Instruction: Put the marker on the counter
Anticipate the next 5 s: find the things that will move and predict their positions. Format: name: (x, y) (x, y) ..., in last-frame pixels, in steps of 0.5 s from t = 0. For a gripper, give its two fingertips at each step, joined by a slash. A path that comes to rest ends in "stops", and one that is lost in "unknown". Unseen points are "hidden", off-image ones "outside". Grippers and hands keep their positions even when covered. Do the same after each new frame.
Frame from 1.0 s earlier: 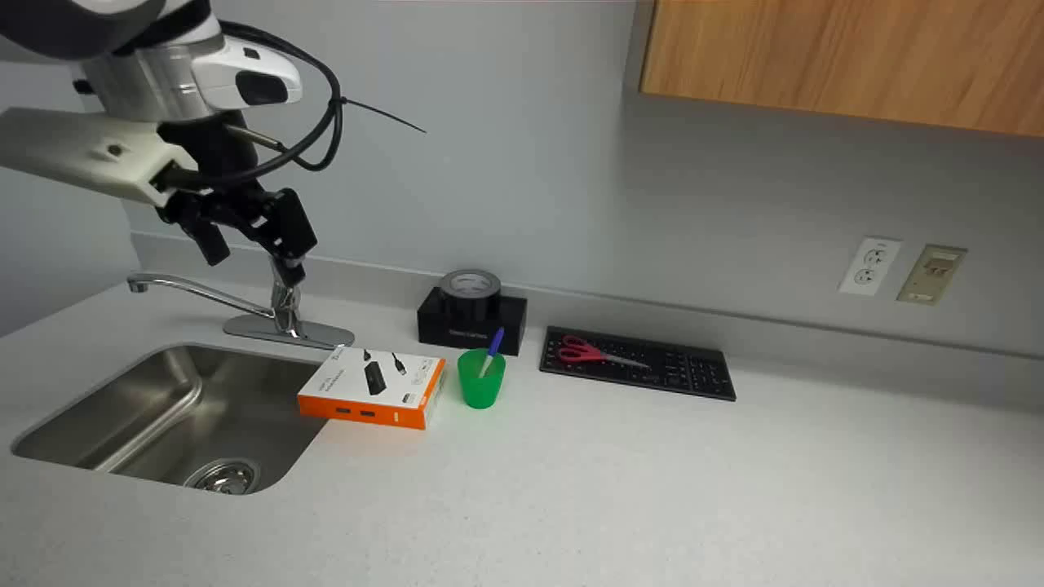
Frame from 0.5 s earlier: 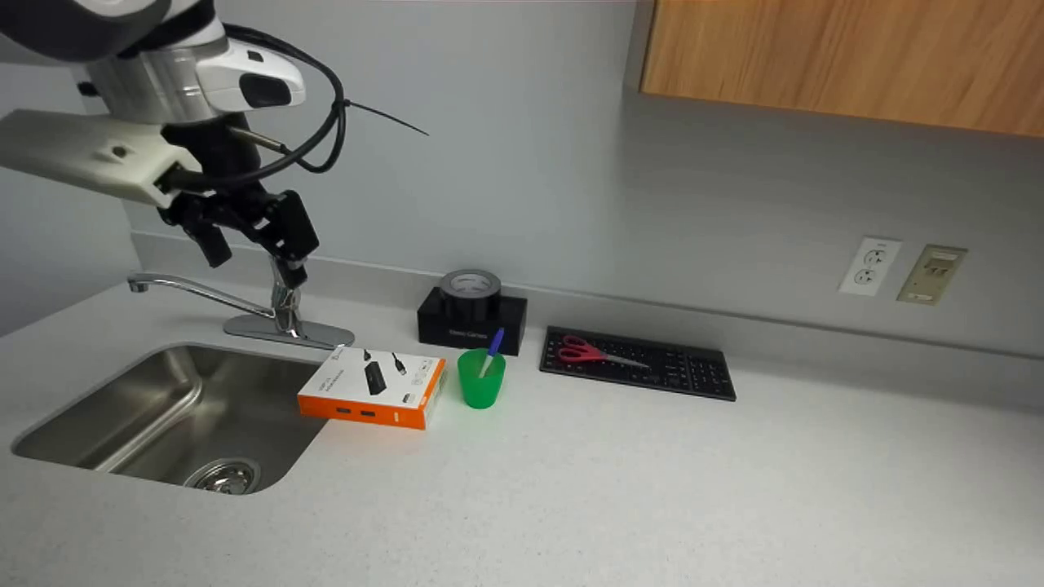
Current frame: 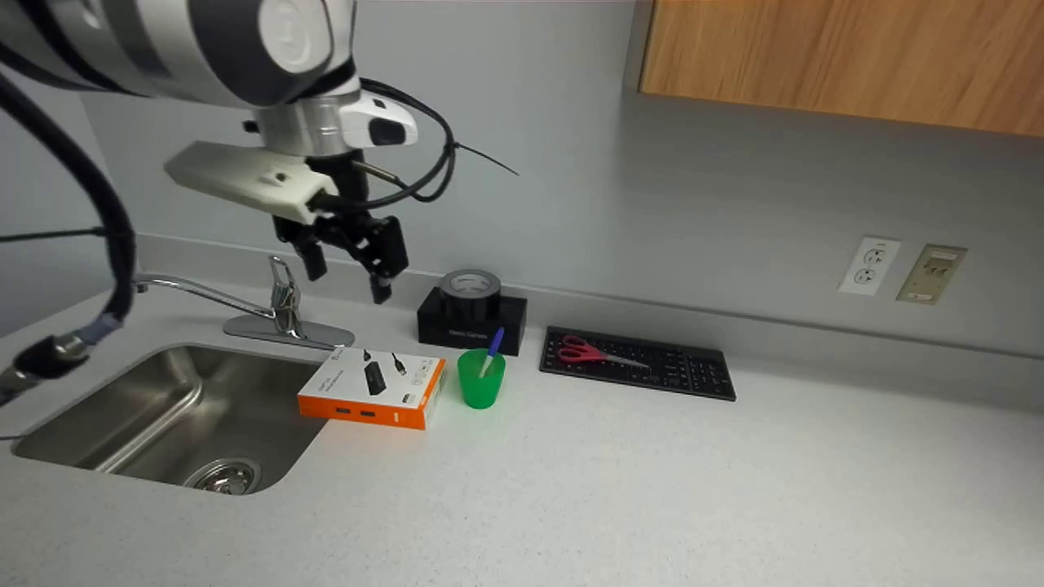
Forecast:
blue-capped marker: (486, 360) (486, 360) (486, 360) (486, 360) (486, 360) (486, 360) (486, 361) (485, 360) (484, 345) (477, 341) (477, 404)
gripper: (384, 297)/(325, 279) (459, 327)/(411, 308) (458, 326)/(408, 307) (477, 347)/(432, 328) (512, 357)/(472, 336) (525, 354)/(490, 333) (517, 352)/(488, 334) (508, 345)/(498, 339) (511, 326)/(506, 323) (508, 293)/(502, 290) (506, 383)/(498, 380)

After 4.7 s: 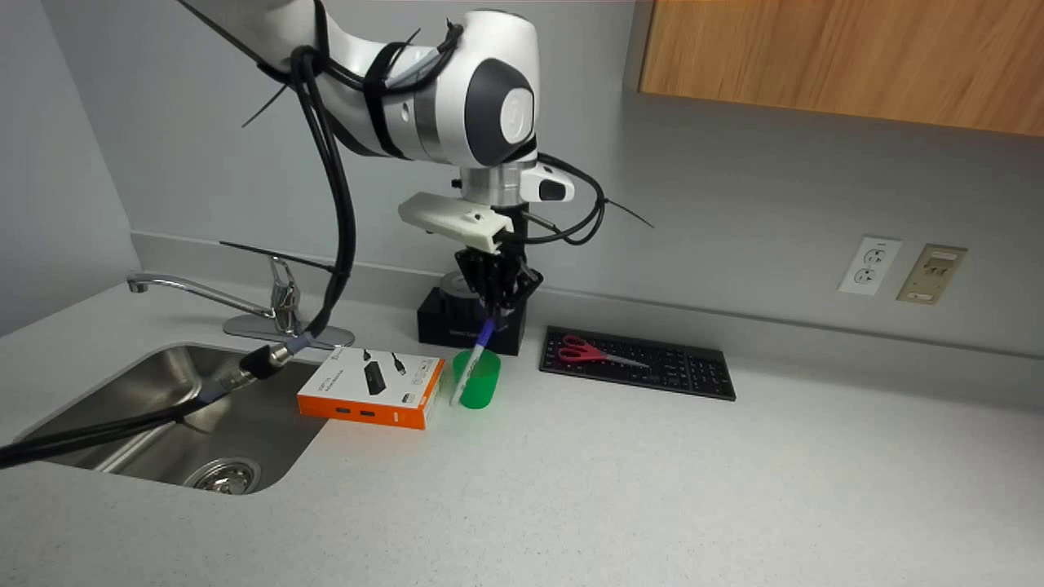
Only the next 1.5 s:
blue-capped marker: (473, 359) (480, 443) (484, 479) (481, 480)
gripper: (503, 330)/(496, 327) (515, 417)/(507, 414) (525, 457)/(519, 454) (544, 445)/(518, 433)

